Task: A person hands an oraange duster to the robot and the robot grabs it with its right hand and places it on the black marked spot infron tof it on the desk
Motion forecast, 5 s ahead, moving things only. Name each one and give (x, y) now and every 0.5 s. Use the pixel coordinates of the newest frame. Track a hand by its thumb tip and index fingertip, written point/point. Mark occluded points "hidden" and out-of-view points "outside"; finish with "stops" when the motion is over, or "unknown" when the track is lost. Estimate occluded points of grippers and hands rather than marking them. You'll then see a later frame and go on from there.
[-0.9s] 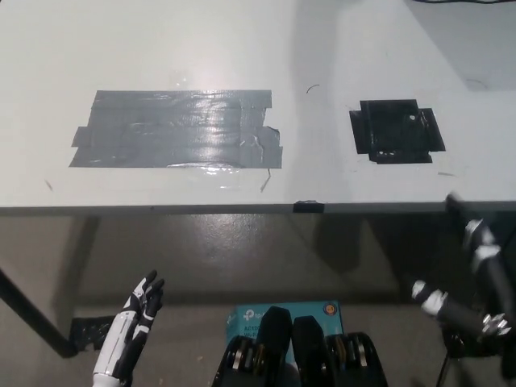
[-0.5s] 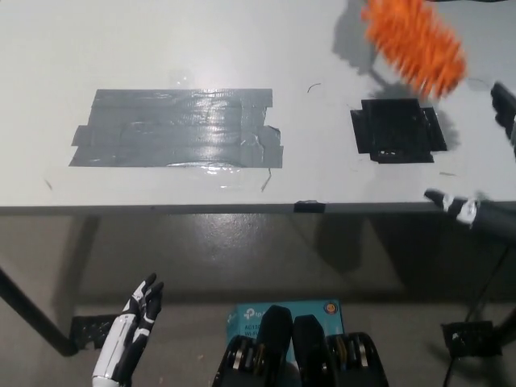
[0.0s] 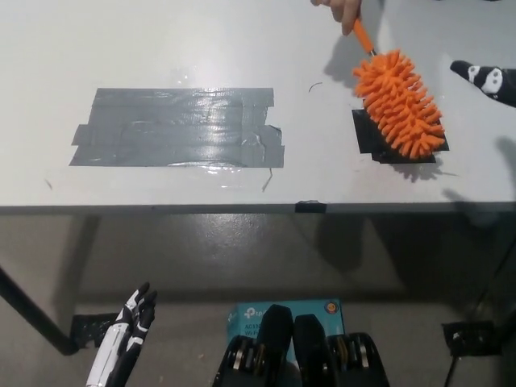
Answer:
orange duster: (395, 96) (401, 84) (395, 88) (381, 112) (401, 101) (444, 43) (467, 19) (439, 69) (414, 107) (410, 115) (410, 115)
left robot hand: (151, 306)/(148, 284) (147, 300)/(143, 279) (144, 301)/(139, 273) (140, 307)/(132, 277) (139, 302)/(135, 272) (138, 302)/(133, 271) (136, 303)/(131, 273) (136, 298)/(129, 267) (136, 289)/(127, 257) (139, 283)/(128, 250) (139, 252)/(138, 223)
right robot hand: (451, 65)/(514, 4) (406, 92)/(444, 21) (369, 123)/(400, 66) (371, 151)/(385, 104) (397, 132)/(410, 90) (426, 67)/(448, 34) (447, 47)/(472, 4) (433, 102)/(452, 61) (397, 100)/(412, 51) (387, 60)/(417, 10) (412, 73)/(457, 0)
human hand: (358, 15)/(346, 33) (360, 9)/(349, 28) (358, 10)/(347, 27) (346, 36)/(337, 54) (359, 34)/(352, 52) outside outside outside outside outside outside

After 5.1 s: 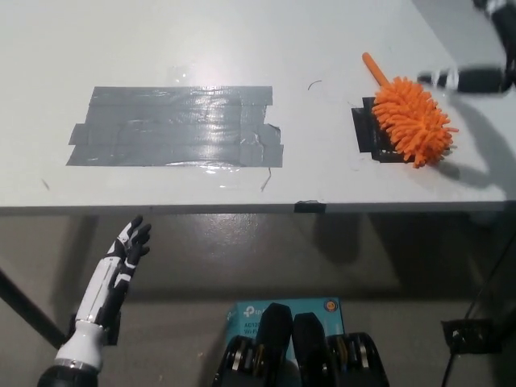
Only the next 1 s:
left robot hand: (139, 245)/(141, 217) (139, 242)/(148, 217) (157, 262)/(163, 239)
right robot hand: (418, 78)/(466, 0) (399, 254)/(423, 148) (387, 292)/(424, 187)

